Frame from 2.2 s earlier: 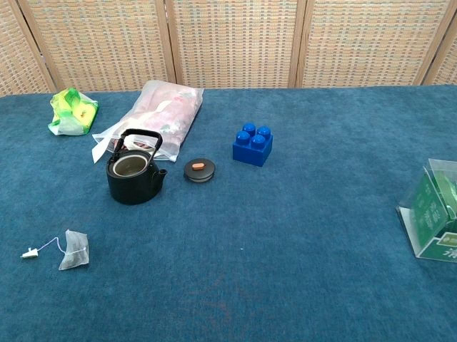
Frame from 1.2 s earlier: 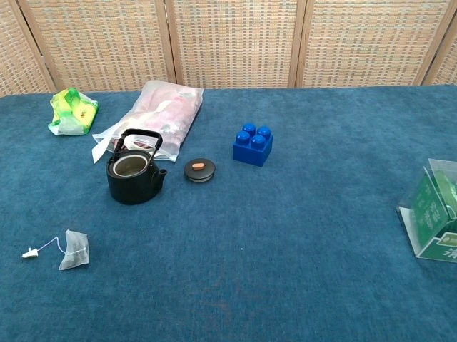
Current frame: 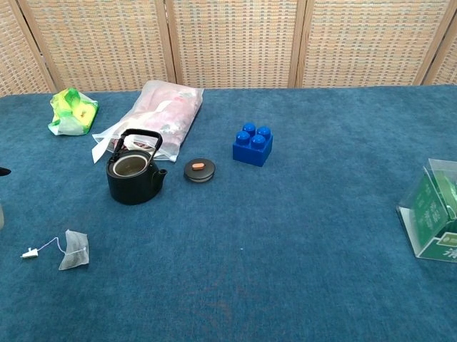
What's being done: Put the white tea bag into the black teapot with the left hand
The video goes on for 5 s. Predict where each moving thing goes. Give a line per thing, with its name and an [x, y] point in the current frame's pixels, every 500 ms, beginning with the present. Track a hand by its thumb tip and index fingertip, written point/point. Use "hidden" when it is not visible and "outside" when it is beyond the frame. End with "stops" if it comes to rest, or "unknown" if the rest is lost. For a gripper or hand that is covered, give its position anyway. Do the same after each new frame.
white tea bag: [74, 252] [74, 252] [74, 252] [74, 252] [74, 252] [74, 252] [75, 251] [75, 250] [71, 220] [98, 186] [98, 168]
left robot hand: [0, 247]/[0, 226] [8, 261]/[15, 242] [17, 266]/[24, 249] [22, 266]/[28, 250] [27, 259]/[31, 251] [29, 255]/[33, 254] [28, 230]/[31, 230] [24, 189]/[29, 188] [46, 128]/[49, 128] [67, 100]/[70, 98] [86, 75]/[89, 74]

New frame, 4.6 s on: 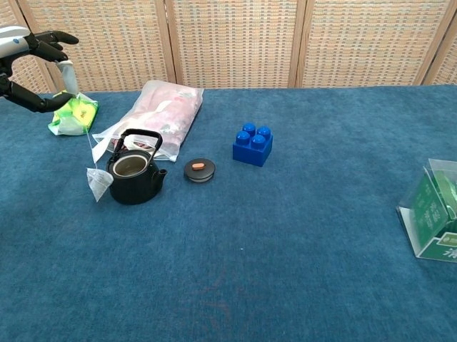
white tea bag: [99, 182] [98, 164] [128, 151] [134, 148] [134, 148] [131, 156] [129, 161] stops
left robot hand: [71, 95]/[74, 93] [90, 70]/[93, 69] [104, 63]/[107, 62] [94, 95]/[97, 94] [72, 130]/[75, 130] [42, 168]/[47, 168] [28, 192]/[50, 165] [21, 176]/[56, 133] [37, 159]/[75, 136] [66, 168]/[99, 152] [87, 177]/[119, 165]

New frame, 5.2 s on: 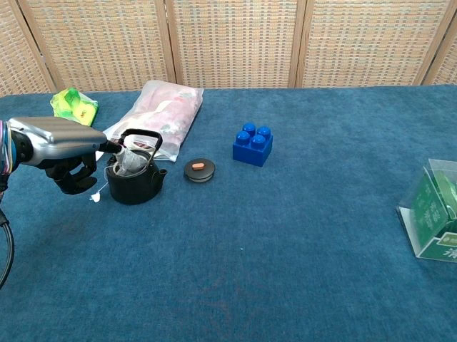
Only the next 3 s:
left robot hand: [95, 180]/[126, 169] [104, 186]/[131, 173] [101, 164]/[131, 149] [84, 152]/[116, 130] [61, 141]/[95, 110] outside outside

